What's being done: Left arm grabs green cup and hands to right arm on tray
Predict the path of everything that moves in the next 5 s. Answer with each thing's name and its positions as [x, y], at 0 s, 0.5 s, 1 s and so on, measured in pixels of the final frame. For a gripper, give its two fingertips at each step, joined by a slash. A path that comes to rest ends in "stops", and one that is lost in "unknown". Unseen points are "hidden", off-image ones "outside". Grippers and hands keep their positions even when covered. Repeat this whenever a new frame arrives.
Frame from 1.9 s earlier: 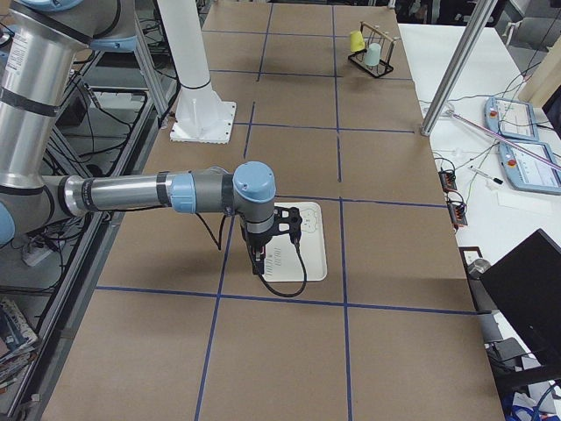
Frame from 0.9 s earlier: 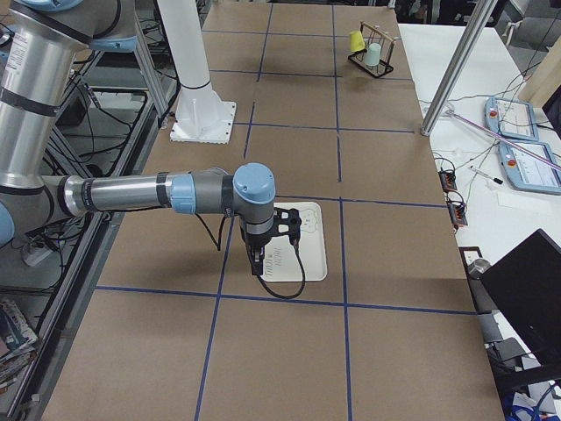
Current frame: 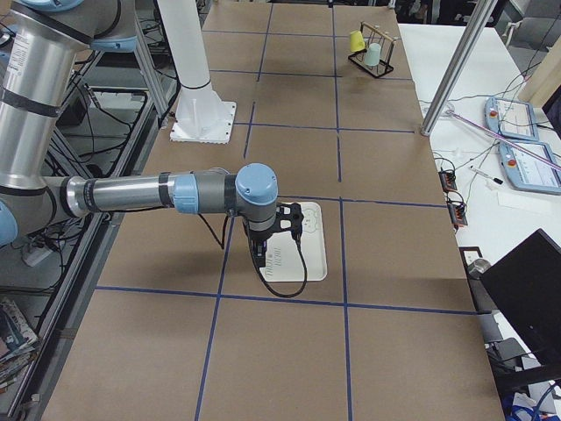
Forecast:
pale green cup: [373, 54] [373, 54] [373, 54] [373, 54] [373, 54] [375, 48] [379, 38] [380, 30] [360, 41] [337, 58] [326, 61]
robot's left gripper: [331, 7]/[330, 12] [359, 17]/[360, 24] [369, 35]/[370, 45] [372, 45]/[372, 57] [374, 47]/[374, 59] [374, 51]/[373, 62] [376, 50]/[375, 58] [382, 26]/[380, 35] [361, 34]/[363, 40] [334, 62]/[339, 63] [326, 67]/[332, 62]
robot's right gripper: [261, 232]/[261, 262] [262, 228]/[263, 258] [263, 229]/[264, 258] [262, 230]/[264, 260] [262, 231]/[264, 260] [262, 231]/[264, 260] [262, 230]/[264, 260] [262, 227]/[264, 257] [279, 203]/[282, 231] [294, 164]/[298, 189] [293, 123]/[295, 149]

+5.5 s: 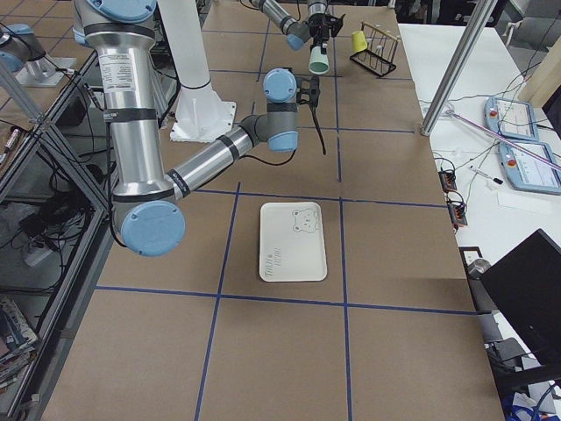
pale green cup: [318, 60] [299, 60] [285, 61] [280, 61] [275, 61] [276, 62] [276, 63] [278, 65] [283, 80] [289, 95] [293, 119]
robot's left gripper: [317, 67]/[323, 58] [297, 69]/[303, 56] [283, 70]/[289, 56] [270, 71]/[277, 57] [273, 71]/[280, 57] [274, 72]/[281, 57] [273, 70]/[280, 55] [273, 70]/[280, 56] [273, 72]/[282, 52] [277, 75]/[284, 56] [302, 77]/[309, 60]
robot's right gripper: [289, 83]/[288, 110] [277, 53]/[275, 80] [270, 44]/[269, 69] [272, 42]/[271, 66] [271, 45]/[270, 68] [270, 48]/[270, 65] [272, 57]/[271, 61] [272, 58]/[272, 62] [272, 59]/[272, 61] [273, 65]/[273, 66] [292, 110]/[292, 111]

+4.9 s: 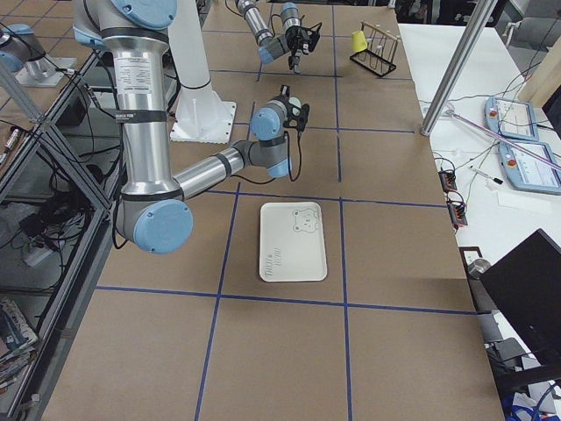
pale green cup: [294, 107] [292, 161] [291, 214] [290, 233] [289, 236] [291, 235] [292, 234] [291, 234] hidden hidden hidden
robot's left gripper: [296, 75]/[304, 58] [311, 87]/[317, 77] [315, 92]/[320, 85] [315, 92]/[321, 87] [315, 93]/[320, 87] [315, 93]/[320, 87] [315, 93]/[321, 87] [315, 93]/[321, 88] [319, 89]/[322, 89] [330, 50]/[328, 54] [329, 18]/[324, 25]
robot's right gripper: [287, 99]/[287, 100] [309, 152]/[308, 153] [297, 207]/[297, 208] [285, 227]/[285, 228] [286, 226]/[286, 227] [290, 224]/[290, 224] [288, 224]/[288, 225] [291, 206]/[294, 222] [298, 199]/[302, 223] [288, 219]/[291, 246] [284, 228]/[287, 256]

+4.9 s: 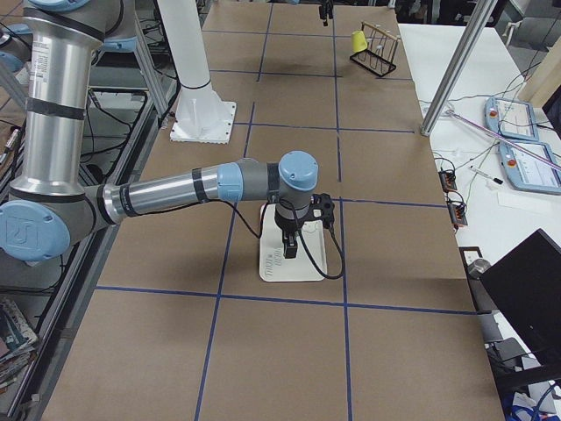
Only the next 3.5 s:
robot's left gripper: [329, 24]/[325, 31] [325, 4]/[320, 11] outside/[313, 2] outside outside stops
robot's right gripper: [284, 227]/[287, 254] [280, 230]/[283, 259] [277, 230]/[279, 258] [273, 232]/[275, 260] [273, 231]/[275, 260] [274, 231]/[275, 259] [276, 228]/[279, 256] [277, 228]/[279, 256]

